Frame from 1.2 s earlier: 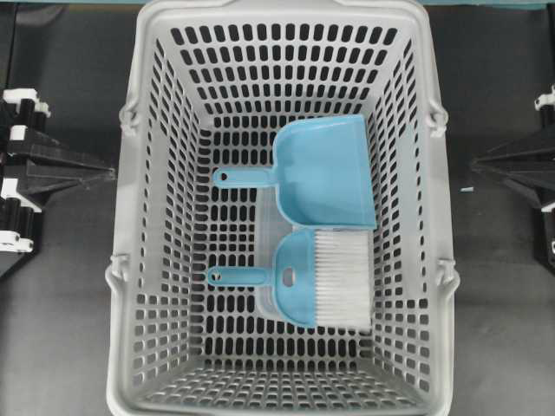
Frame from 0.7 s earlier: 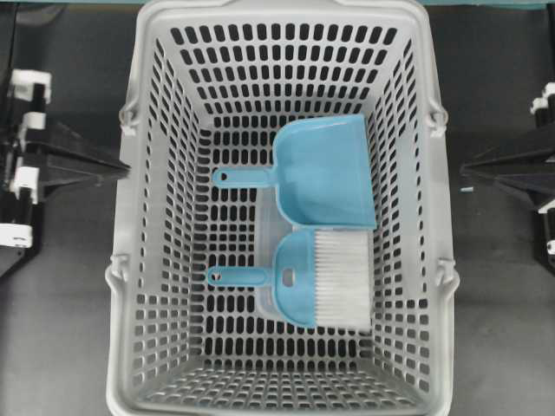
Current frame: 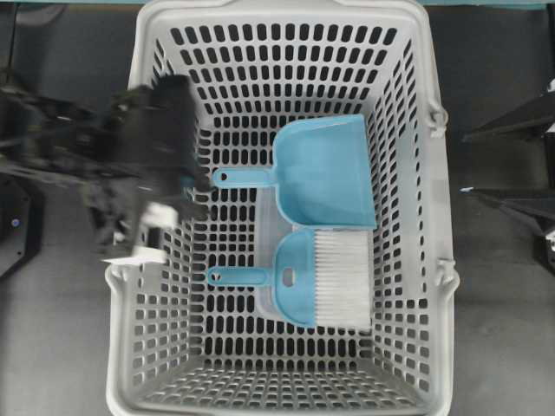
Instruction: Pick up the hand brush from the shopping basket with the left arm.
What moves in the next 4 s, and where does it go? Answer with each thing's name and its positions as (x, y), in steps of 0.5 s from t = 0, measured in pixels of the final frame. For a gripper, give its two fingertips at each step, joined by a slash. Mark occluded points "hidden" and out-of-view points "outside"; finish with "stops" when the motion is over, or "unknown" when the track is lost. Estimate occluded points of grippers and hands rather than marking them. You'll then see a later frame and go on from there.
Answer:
blue hand brush: (308, 278) (308, 278) (308, 278) (307, 281) (305, 287) (312, 278) (329, 251) (331, 241) (332, 243)
robot's left gripper: (212, 189)/(210, 216) (244, 216)/(239, 281) (246, 249)/(239, 309) (244, 253)/(238, 309) (243, 275)/(240, 293) (245, 269)/(242, 289) (236, 237)/(236, 262) stops

